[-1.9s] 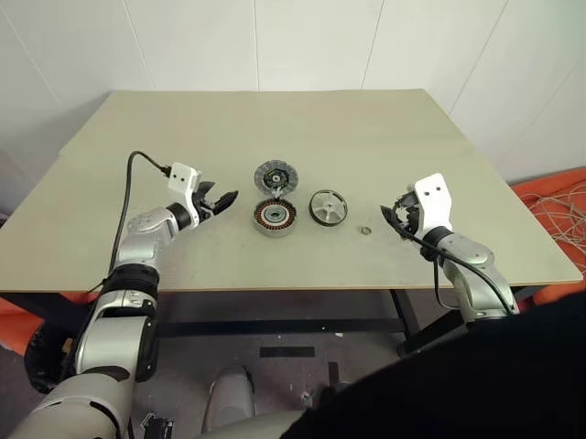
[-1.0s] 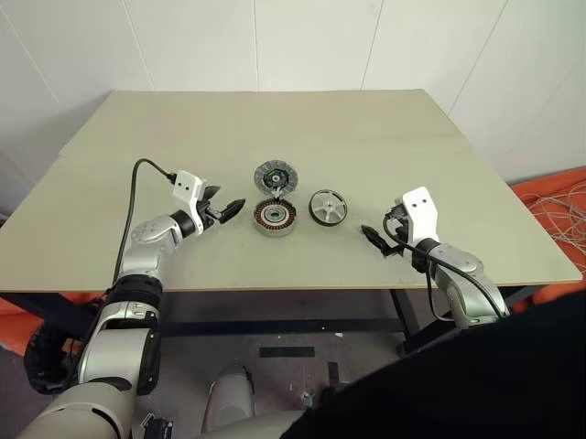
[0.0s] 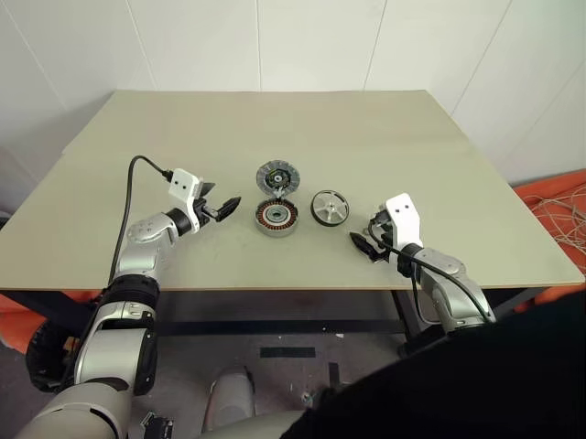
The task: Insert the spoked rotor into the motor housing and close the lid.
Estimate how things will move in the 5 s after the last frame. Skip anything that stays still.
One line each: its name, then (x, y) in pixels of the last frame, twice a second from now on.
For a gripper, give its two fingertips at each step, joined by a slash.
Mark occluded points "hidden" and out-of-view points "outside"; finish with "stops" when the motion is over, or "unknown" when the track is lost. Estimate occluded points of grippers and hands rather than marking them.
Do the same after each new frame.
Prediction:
small metal ring: (365, 230) hidden hidden (296, 205) hidden hidden hidden hidden hidden hidden hidden
right gripper: (350, 232)/(376, 219) (359, 233)/(368, 228) (358, 232)/(367, 227) (293, 207)/(300, 199) (274, 207)/(281, 201) (270, 209)/(277, 205) stops

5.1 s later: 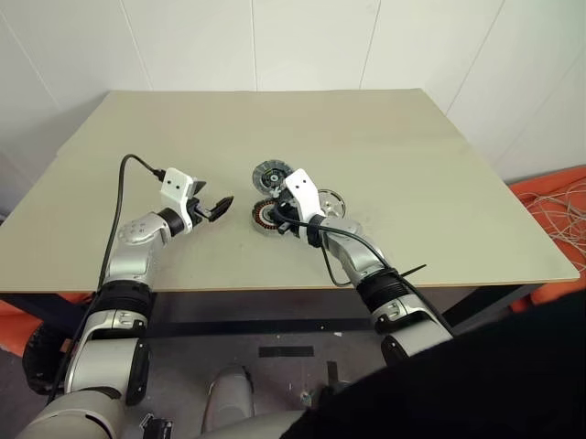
right gripper: (269, 212)/(277, 207) (262, 218)/(276, 207) (270, 212)/(285, 199) (277, 214)/(287, 205) (271, 217)/(280, 209) (269, 214)/(277, 206) (271, 210)/(278, 203) (266, 211)/(274, 203) (264, 211)/(272, 202) (263, 209)/(271, 201) (253, 214)/(262, 206)

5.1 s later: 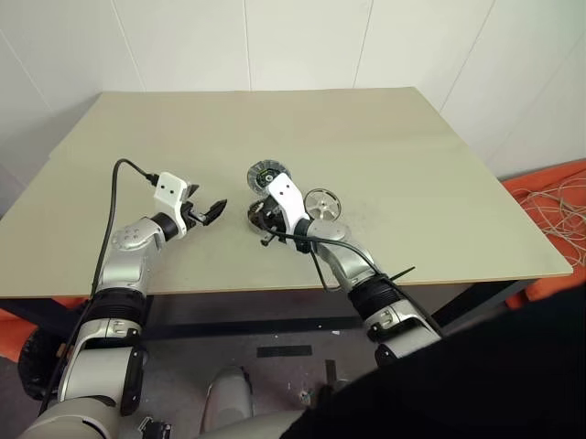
right gripper: (251, 215)/(260, 207) (252, 219)/(261, 211) (256, 216)/(265, 208) (255, 215)/(263, 207) (260, 213)/(268, 206) (267, 208)/(274, 201) (272, 205)/(278, 197) (277, 201)/(283, 194) (275, 201)/(283, 194) (272, 202)/(281, 195) (271, 205)/(280, 197)

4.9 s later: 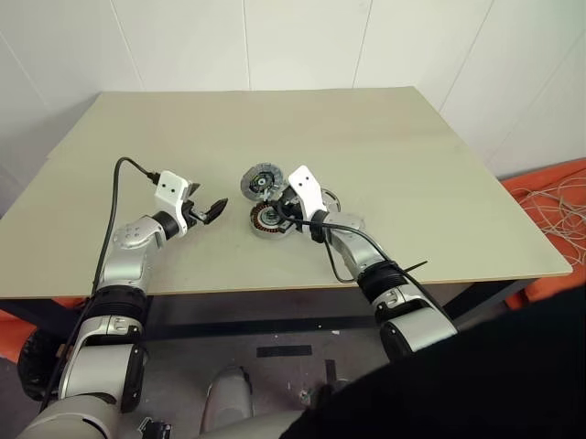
right gripper: (271, 204)/(279, 197) (273, 208)/(281, 201) (270, 206)/(278, 198) (267, 204)/(276, 197) (274, 207)/(282, 200) (293, 200)/(302, 195) (338, 188)/(347, 186) (365, 183)/(388, 186) (345, 177)/(352, 197) (335, 191)/(343, 210) (332, 196)/(340, 211)

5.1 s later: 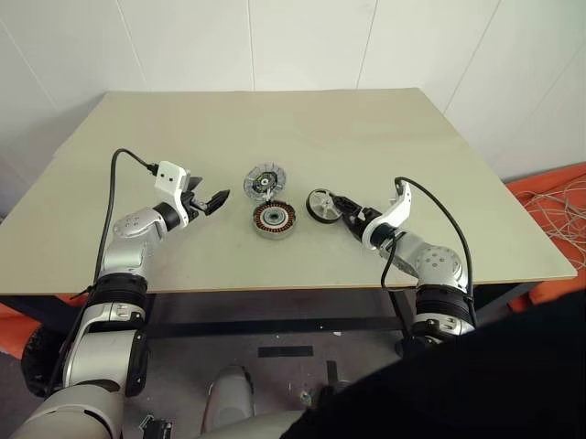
spoked rotor: (324, 206) (323, 205) (328, 198) (327, 191) (309, 191) (283, 195) (271, 202) (275, 205) (273, 208) (275, 210) (276, 213)
left gripper: (230, 190)/(203, 177) (229, 190)/(203, 178) (229, 192)/(201, 179) (230, 195)/(204, 184) (234, 204)/(210, 195) (236, 212)/(215, 203) stops
right gripper: (331, 197)/(339, 211) (316, 201)/(324, 214) (323, 197)/(328, 208) (325, 191)/(329, 202) (309, 192)/(314, 202) (283, 195)/(288, 206) (271, 203)/(276, 213) (274, 205)/(279, 215) (274, 209)/(279, 219) (275, 205)/(282, 218) (275, 198)/(285, 218)

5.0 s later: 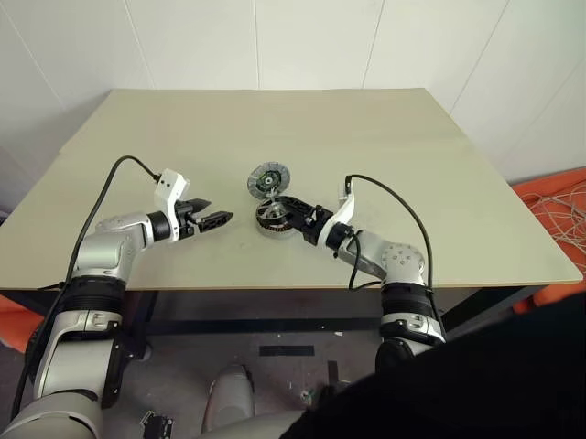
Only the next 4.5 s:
right gripper: (275, 198)/(285, 218) (301, 203)/(313, 219) (284, 201)/(290, 209) (277, 206)/(284, 213) (275, 211)/(281, 216) (278, 207)/(284, 213) (295, 191)/(302, 198) (318, 202)/(328, 205) (311, 203)/(322, 199) (297, 228)/(316, 211)

